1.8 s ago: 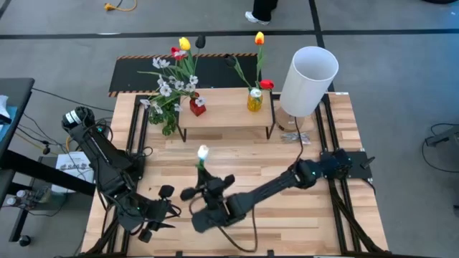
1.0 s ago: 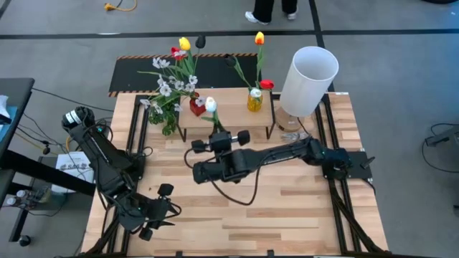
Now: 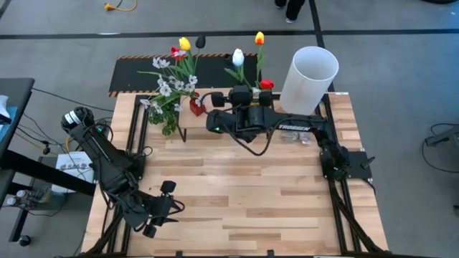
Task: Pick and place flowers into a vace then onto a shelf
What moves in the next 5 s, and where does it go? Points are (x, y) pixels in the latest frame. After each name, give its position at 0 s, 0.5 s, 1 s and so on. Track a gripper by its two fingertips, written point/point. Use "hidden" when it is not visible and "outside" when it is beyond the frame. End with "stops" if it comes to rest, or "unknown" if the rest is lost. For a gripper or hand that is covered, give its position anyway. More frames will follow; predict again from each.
white tulip: (240, 72) (244, 63) (245, 62) (237, 77) (227, 115) (227, 160) (219, 190) (205, 208) (191, 227) (190, 214) (193, 193)
robot's left gripper: (182, 212)/(179, 221) (183, 211)/(180, 219) (184, 210)/(181, 219) (184, 210)/(181, 219) (188, 203)/(185, 212) (195, 209)/(192, 218) (191, 218)/(187, 224) (163, 241)/(159, 244) (152, 245)/(150, 246) (149, 243)/(149, 243) (150, 242)/(150, 242)
robot's right gripper: (241, 78)/(241, 78) (247, 69)/(247, 69) (249, 68)/(249, 68) (240, 81)/(241, 81) (227, 114)/(227, 114) (227, 157)/(227, 157) (216, 218)/(216, 217) (197, 253)/(197, 253) (185, 249)/(185, 249) (172, 227)/(172, 227) (177, 212)/(177, 212)

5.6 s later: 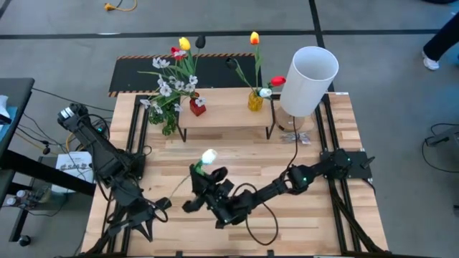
white tulip: (196, 168) (206, 136) (205, 111) (211, 94) (217, 77) (222, 59) (219, 72) (216, 85) (213, 97) (215, 89) (217, 79)
robot's left gripper: (151, 243)/(151, 243) (151, 243)/(151, 243) (152, 244)/(152, 244) (149, 247)/(149, 247) (163, 240)/(163, 240) (165, 234)/(165, 234) (171, 228)/(171, 228) (165, 232)/(165, 232) (162, 235)/(162, 235) (162, 234)/(162, 234) (168, 223)/(168, 223)
robot's right gripper: (191, 166)/(191, 166) (206, 137)/(206, 137) (207, 114)/(207, 114) (213, 95)/(213, 95) (223, 74)/(223, 74) (227, 67)/(227, 67) (217, 86)/(217, 86) (212, 103)/(212, 103) (211, 103)/(212, 103) (211, 105)/(211, 105) (219, 88)/(219, 88)

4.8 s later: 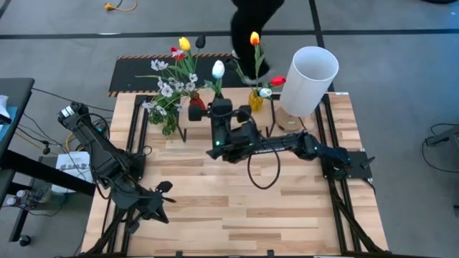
white tulip: (217, 84) (219, 72) (219, 61) (218, 103) (216, 145) (215, 187) (213, 201) (206, 202) (199, 197) (196, 194) (195, 195)
robot's left gripper: (168, 223)/(168, 223) (168, 223)/(168, 223) (168, 223)/(168, 223) (167, 224)/(167, 224) (177, 217)/(177, 217) (173, 227)/(173, 227) (175, 231)/(175, 231) (193, 220)/(193, 220) (200, 211)/(194, 218) (201, 210)/(198, 215) (199, 213)/(199, 213)
robot's right gripper: (217, 92)/(218, 92) (221, 80)/(222, 80) (226, 68)/(226, 68) (224, 68)/(225, 68) (211, 111)/(211, 111) (214, 182)/(214, 182) (213, 208)/(213, 208) (201, 201)/(202, 201) (197, 199)/(198, 199) (193, 196)/(194, 195) (194, 200)/(195, 199)

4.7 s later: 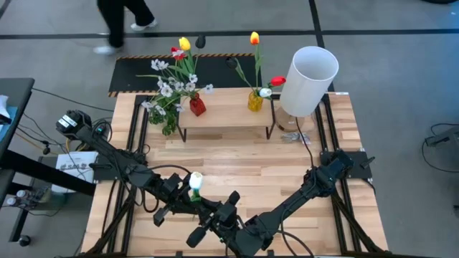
white tulip: (196, 193) (194, 194) (195, 192) (196, 191) (197, 189) (190, 187) (187, 184) (196, 174) (203, 165) (204, 157) (206, 148)
robot's left gripper: (199, 212)/(199, 213) (197, 215)/(197, 215) (196, 210)/(196, 210) (196, 210)/(196, 210) (197, 209)/(197, 209) (198, 207)/(198, 207) (189, 204)/(189, 204) (200, 188)/(200, 188) (204, 183)/(204, 183) (200, 173)/(200, 173) (204, 160)/(204, 160)
robot's right gripper: (193, 196)/(194, 195) (197, 212)/(199, 209) (204, 251)/(208, 243) outside (240, 202)/(240, 202) (238, 206)/(238, 206) (215, 237)/(215, 237) (200, 234)/(200, 234) (198, 208)/(198, 208) (214, 184)/(214, 184) (216, 167)/(216, 167)

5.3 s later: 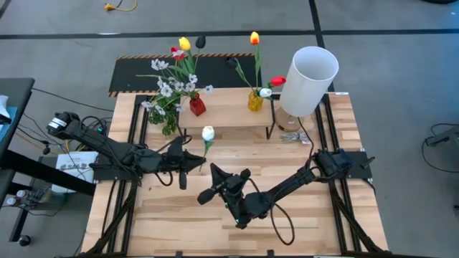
white tulip: (207, 145) (211, 153) (214, 157) (215, 160) (217, 160) (221, 158) (223, 150) (225, 142) (233, 128) (250, 105) (250, 87)
robot's left gripper: (206, 160)/(206, 160) (212, 166)/(212, 166) (213, 171)/(213, 171) (213, 172)/(213, 172) (213, 172)/(213, 172) (214, 175)/(214, 175) (213, 179)/(213, 182) (207, 176)/(206, 183) (200, 174)/(198, 182) stops
robot's right gripper: (212, 164)/(212, 164) (209, 163)/(217, 160) (205, 163)/(215, 159) (207, 163)/(212, 161) (209, 162)/(216, 160) (210, 160)/(210, 160) (218, 157)/(218, 157) (221, 146)/(221, 146) (234, 123)/(234, 123) (250, 107)/(250, 107) (250, 86)/(250, 86)

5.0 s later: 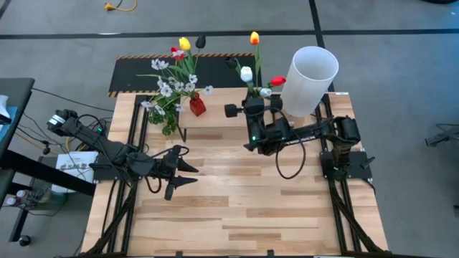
white tulip: (250, 87) (248, 79) (246, 72) (246, 72) (244, 75) (243, 78) (241, 82) (240, 88) (243, 86) (245, 84) (252, 84)
robot's right gripper: (250, 86)/(250, 86) (251, 76)/(251, 76) (252, 69)/(252, 69) (252, 71)/(252, 71) (250, 73)/(250, 73) (251, 75)/(251, 75) (248, 78)/(252, 77) (247, 83)/(253, 82) (249, 81)/(257, 81) (252, 80)/(264, 82) (254, 82)/(257, 82)

